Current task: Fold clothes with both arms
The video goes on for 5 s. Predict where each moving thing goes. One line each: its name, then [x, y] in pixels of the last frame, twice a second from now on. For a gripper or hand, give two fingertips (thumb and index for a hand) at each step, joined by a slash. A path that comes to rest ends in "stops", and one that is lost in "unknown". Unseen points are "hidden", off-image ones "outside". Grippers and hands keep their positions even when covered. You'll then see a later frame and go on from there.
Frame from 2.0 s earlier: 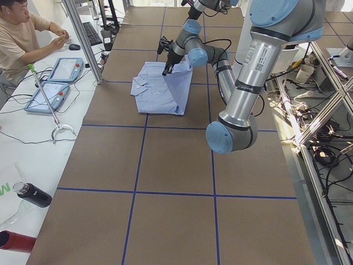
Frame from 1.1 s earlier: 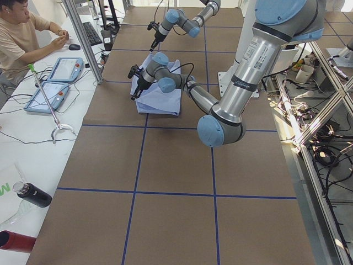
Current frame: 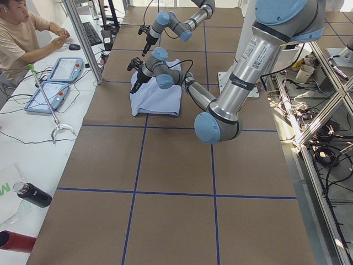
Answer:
light blue shirt: [156, 88] [156, 88] [156, 88] [156, 88] [156, 88] [156, 88] [156, 87] [151, 92] [141, 100] [137, 102] [134, 103]
robot's left gripper: [132, 93]/[133, 90] [146, 92]/[152, 82] [168, 104]/[171, 94] [170, 114]/[173, 104] [171, 117]/[173, 108] [176, 113]/[177, 111] [176, 109]/[177, 109] [147, 117]/[147, 117] [113, 117]/[113, 117] [104, 111]/[105, 110] [112, 116]/[119, 107]
robot's right gripper: [143, 57]/[144, 55] [149, 52]/[151, 46] [153, 48]/[154, 42] [153, 47]/[154, 42] [153, 47]/[154, 42] [153, 48]/[154, 42] [154, 49]/[155, 43] [155, 51]/[155, 45] [155, 50]/[155, 45] [158, 53]/[159, 48] [165, 64]/[170, 60]

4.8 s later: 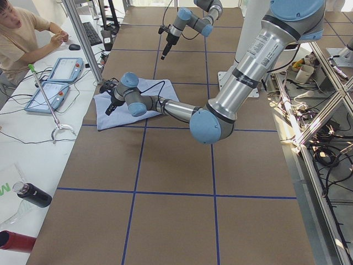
light blue shirt: [134, 103] [134, 103] [134, 103] [134, 103] [134, 103] [134, 103] [139, 101] [145, 98] [151, 95] [157, 92] [162, 90]
green-handled reacher tool: [49, 104] [49, 104] [49, 104] [49, 104] [40, 91] [25, 70] hidden hidden hidden hidden hidden
hand on the left: [61, 35]/[64, 35] [61, 36]/[64, 36] [51, 38]/[54, 39] [40, 41]/[43, 43] [29, 47]/[33, 49] [19, 53]/[24, 56] [25, 52]/[29, 55] [33, 50]/[37, 52] [40, 47]/[44, 50] outside outside
hand on the right: [63, 38]/[67, 41] [64, 37]/[68, 40] [62, 36]/[67, 39] [61, 36]/[66, 38] [52, 37]/[58, 38] [40, 37]/[45, 38] [40, 40]/[45, 41] [41, 43]/[46, 43] [41, 45]/[47, 45] [36, 40]/[41, 40] [30, 34]/[35, 35]
robot's left gripper: [108, 114]/[113, 108] [114, 117]/[123, 107] [114, 117]/[123, 107] [115, 118]/[123, 107] [115, 118]/[124, 108] [115, 119]/[124, 109] [116, 119]/[124, 109] [116, 118]/[124, 107] [120, 115]/[127, 104] [140, 105]/[146, 92] [176, 102]/[176, 88]
robot's right gripper: [162, 60]/[164, 55] [168, 71]/[175, 67] [165, 79]/[171, 76] [164, 84]/[169, 80] [164, 85]/[169, 82] [165, 86]/[170, 83] [166, 86]/[168, 84] [167, 83]/[167, 83] [178, 75]/[178, 75] [191, 73]/[191, 73] [191, 72]/[192, 72]

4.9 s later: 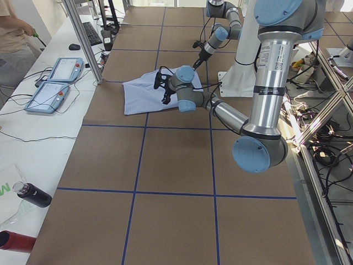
light blue shirt: [162, 90] [162, 90] [162, 90] [163, 90] [163, 90] [163, 90] [163, 90] [163, 90] [163, 89] [166, 87] [169, 86]
hand on the right: [30, 34]/[35, 35] outside outside outside [55, 22]/[58, 24] outside outside outside outside outside outside
robot's left gripper: [173, 101]/[174, 88] [195, 103]/[192, 90] [204, 97]/[198, 88] [205, 99]/[200, 90] [205, 101]/[200, 92] [204, 101]/[200, 93] [204, 102]/[201, 95] [203, 99]/[202, 96] [203, 94]/[202, 94] [204, 79]/[204, 79] [205, 65]/[205, 65]
robot's right gripper: [191, 72]/[192, 72] [191, 71]/[192, 71] [191, 71]/[191, 71] [191, 71]/[191, 71] [191, 71]/[191, 71] [191, 71]/[191, 71] [191, 71]/[191, 71] [191, 71]/[192, 71] [191, 71]/[192, 71] [198, 63]/[198, 62] [201, 51]/[201, 51]

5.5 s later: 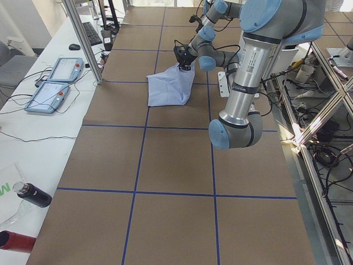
light blue shirt: [172, 84] [168, 86] [165, 88] [164, 88] [163, 87] stops
robot's left gripper: [179, 68]/[179, 68] [157, 77]/[157, 77] [150, 88]/[150, 88] [148, 97]/[148, 97] [146, 99]/[146, 94] [142, 101]/[147, 90] [134, 124]/[144, 114] [135, 164]/[146, 150] [145, 181]/[152, 163] [158, 189]/[163, 169] [159, 189]/[164, 169]
robot's right gripper: [187, 51]/[188, 51] [169, 55]/[169, 54] [151, 69]/[151, 69] [147, 73]/[147, 73] [145, 75]/[146, 73] [145, 60]/[148, 53] [159, 29]/[158, 22] [172, 10]/[169, 4] [187, 3]/outside [189, 2]/outside [189, 2]/outside

